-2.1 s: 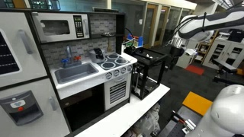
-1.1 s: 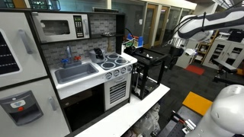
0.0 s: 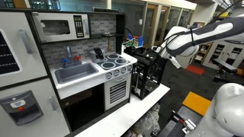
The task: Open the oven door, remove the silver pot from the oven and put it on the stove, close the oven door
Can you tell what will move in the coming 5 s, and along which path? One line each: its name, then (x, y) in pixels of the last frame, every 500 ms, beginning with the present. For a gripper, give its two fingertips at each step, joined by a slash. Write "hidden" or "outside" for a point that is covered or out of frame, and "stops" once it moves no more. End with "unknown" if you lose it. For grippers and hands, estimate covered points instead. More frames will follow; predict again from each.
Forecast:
gripper: (150, 73)/(151, 79) (138, 69)/(139, 77) (137, 75)/(138, 83) (137, 75)/(138, 83) (137, 75)/(138, 83) (135, 75)/(136, 83) (128, 82)/(131, 91) (125, 79)/(129, 89) (123, 77)/(127, 87) (125, 77)/(129, 88) (127, 78)/(131, 87)

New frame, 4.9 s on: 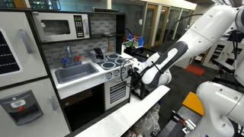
gripper: (127, 78)/(131, 87) (127, 78)/(132, 88) (128, 77)/(132, 87) (127, 76)/(131, 85) (125, 75)/(129, 85) (125, 77)/(130, 86) (126, 79)/(131, 88) (122, 78)/(127, 87) (121, 79)/(127, 87) (121, 79)/(128, 87) (123, 81)/(131, 88)

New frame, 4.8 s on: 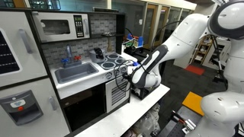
gripper: (123, 80)/(129, 88) (125, 85)/(133, 92) (121, 86)/(130, 94) (114, 82)/(123, 90) (109, 79)/(118, 87) (108, 79)/(117, 87) (109, 80)/(119, 88) (110, 81)/(119, 89) (110, 82)/(119, 90) (108, 82)/(117, 90) (107, 82)/(117, 89)

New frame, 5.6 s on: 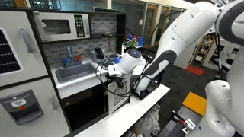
gray oven door with window: (119, 93) (119, 93) (119, 93) (119, 93) (119, 93) (119, 93) (120, 93) (121, 94) (122, 94) (124, 95) (126, 95)
gripper: (107, 81)/(116, 88) (107, 81)/(116, 88) (107, 81)/(116, 88) (106, 84)/(115, 91) (107, 87)/(116, 93) (106, 88)/(116, 94) (107, 88)/(117, 92) (108, 88)/(119, 91) (112, 91)/(123, 93) (117, 92)/(128, 94) (123, 87)/(134, 90)

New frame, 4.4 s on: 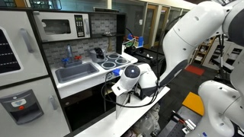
gray oven door with window: (124, 95) (126, 95) (128, 96) (131, 96) (134, 95) (137, 95) (139, 94) stops
gripper: (116, 92)/(127, 94) (122, 88)/(133, 91) (126, 88)/(137, 91) (130, 90)/(142, 93) (136, 89)/(148, 91) (140, 86)/(151, 87) (143, 86)/(155, 86) (143, 83)/(155, 83) (132, 78)/(142, 82) (115, 77)/(125, 84) (111, 78)/(121, 88)

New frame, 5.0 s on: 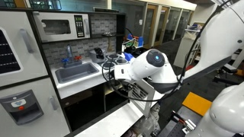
gripper: (111, 78)/(121, 88) (115, 90)/(124, 101) (119, 92)/(127, 102) (120, 91)/(126, 99) (119, 92)/(125, 99) (116, 88)/(121, 96) (117, 85)/(121, 93) (116, 83)/(119, 91) (114, 84)/(117, 92) (113, 82)/(116, 91) (114, 82)/(116, 90)

